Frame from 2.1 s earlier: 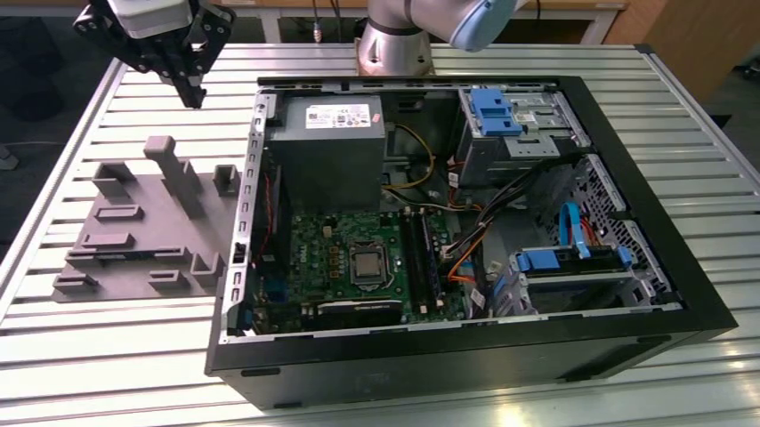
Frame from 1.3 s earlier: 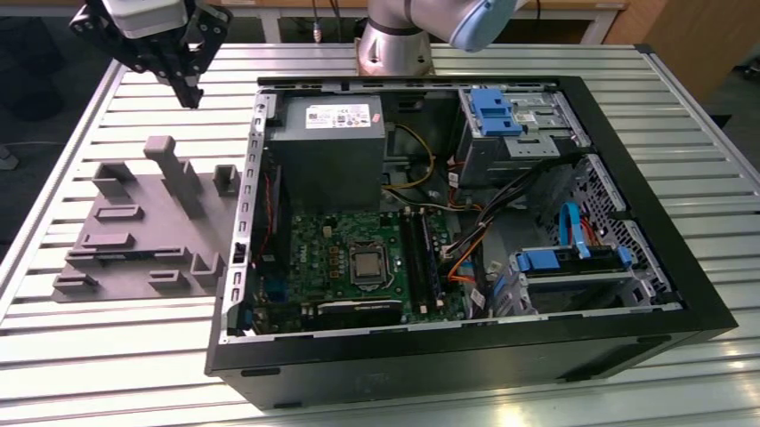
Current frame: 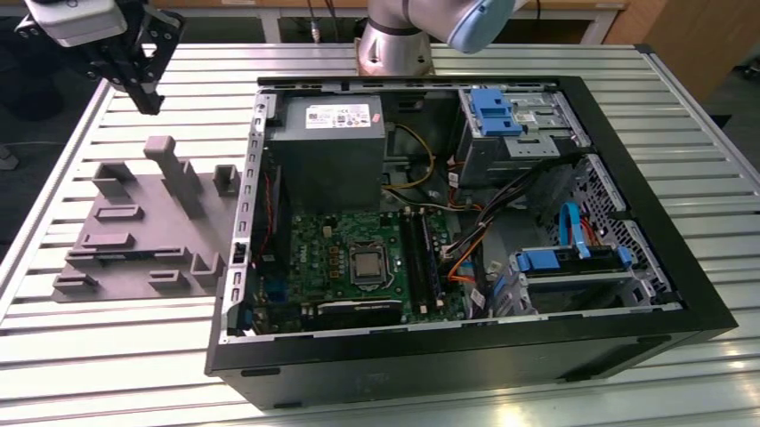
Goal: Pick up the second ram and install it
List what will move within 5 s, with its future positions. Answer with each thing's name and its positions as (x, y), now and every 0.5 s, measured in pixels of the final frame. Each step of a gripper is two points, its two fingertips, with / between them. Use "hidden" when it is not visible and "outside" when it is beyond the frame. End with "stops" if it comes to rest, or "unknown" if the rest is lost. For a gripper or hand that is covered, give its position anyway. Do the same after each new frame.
gripper: (157, 116)/(156, 116) (156, 116)/(155, 116) (156, 116)/(155, 116) (155, 116)/(154, 116) (146, 117)/(145, 117) (134, 119)/(133, 119) (117, 120)/(116, 120) (109, 124)/(109, 124) (98, 127)/(97, 127) (85, 131)/(84, 131) (76, 138)/(76, 138)

